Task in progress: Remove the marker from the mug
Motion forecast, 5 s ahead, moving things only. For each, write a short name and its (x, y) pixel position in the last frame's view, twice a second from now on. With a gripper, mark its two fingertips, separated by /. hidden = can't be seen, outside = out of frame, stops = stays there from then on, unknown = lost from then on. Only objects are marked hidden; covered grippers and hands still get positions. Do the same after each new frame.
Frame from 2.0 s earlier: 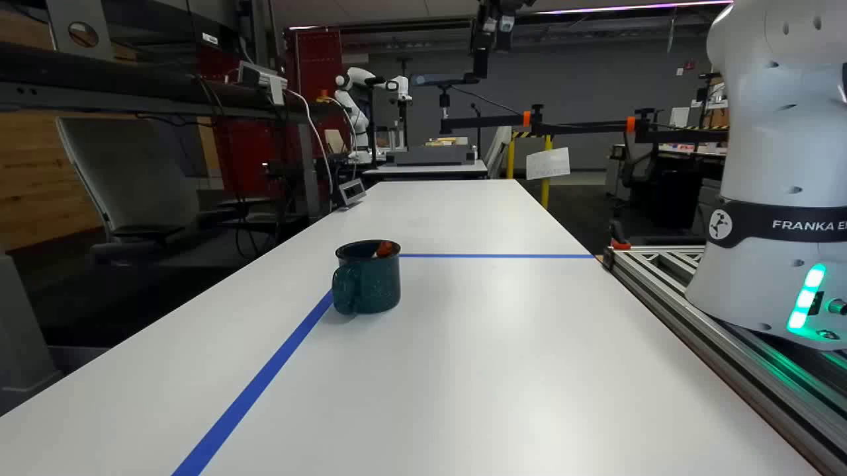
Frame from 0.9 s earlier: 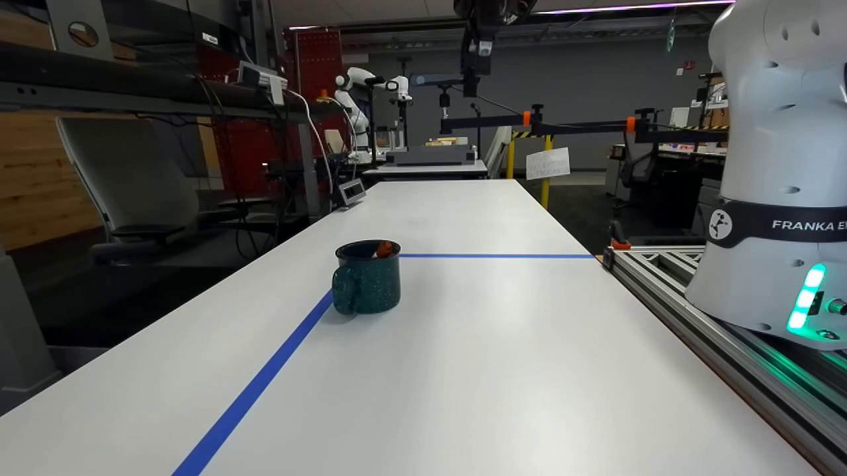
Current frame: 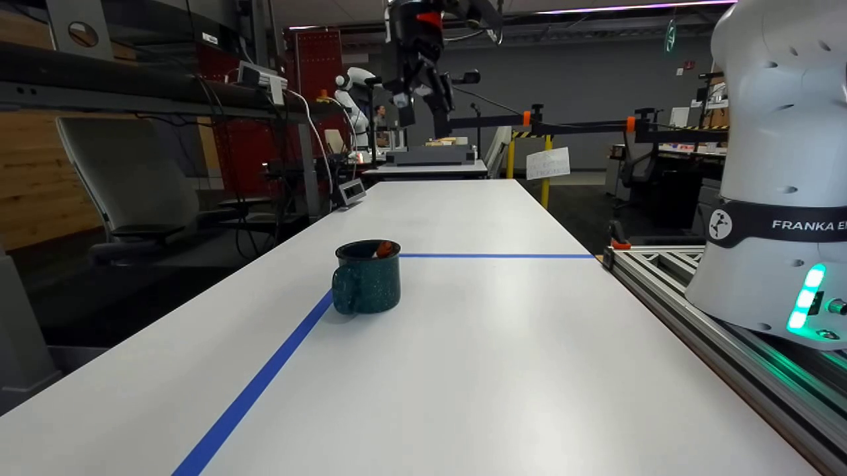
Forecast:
white marker with orange-brown cap: (369, 271) (369, 271) (369, 271) (369, 271) (369, 271) (369, 271) (369, 271) (369, 271) (369, 271) (369, 264) (368, 253)
gripper: (442, 139)/(411, 129) (425, 164)/(382, 158) (405, 192)/(356, 189) (389, 206)/(341, 206) (384, 220)/(343, 226) (373, 237)/(352, 242) (379, 246)/(361, 252) (383, 251)/(365, 257) (385, 254)/(368, 261) (384, 262)/(376, 266) (380, 254)/(373, 257)

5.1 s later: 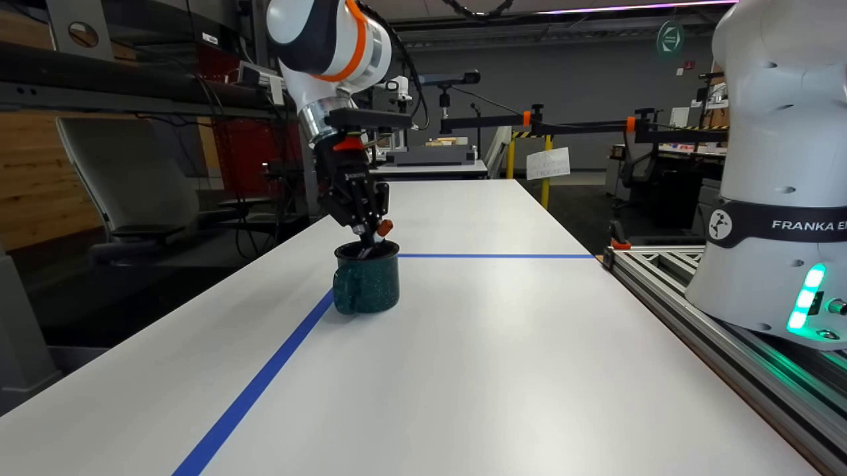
white marker with orange-brown cap: (368, 250) (393, 217) (426, 227) (445, 256) (452, 270) (453, 279) (452, 287) (451, 293) stops
gripper: (381, 243)/(373, 246) (401, 209)/(394, 211) (437, 229)/(433, 230) (456, 261)/(456, 261) (460, 273)/(462, 273) (457, 280)/(461, 282) (456, 285)/(460, 288) (449, 281)/(462, 288) (447, 265)/(456, 280) (475, 269)/(472, 291) (485, 257)/(478, 280)

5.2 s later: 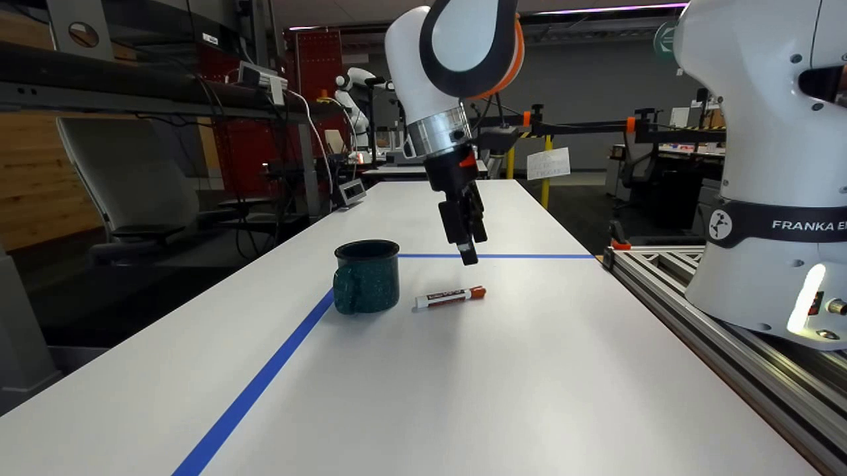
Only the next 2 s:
gripper: (481, 244)/(473, 265) (472, 219)/(463, 230) (475, 222)/(467, 236) stops

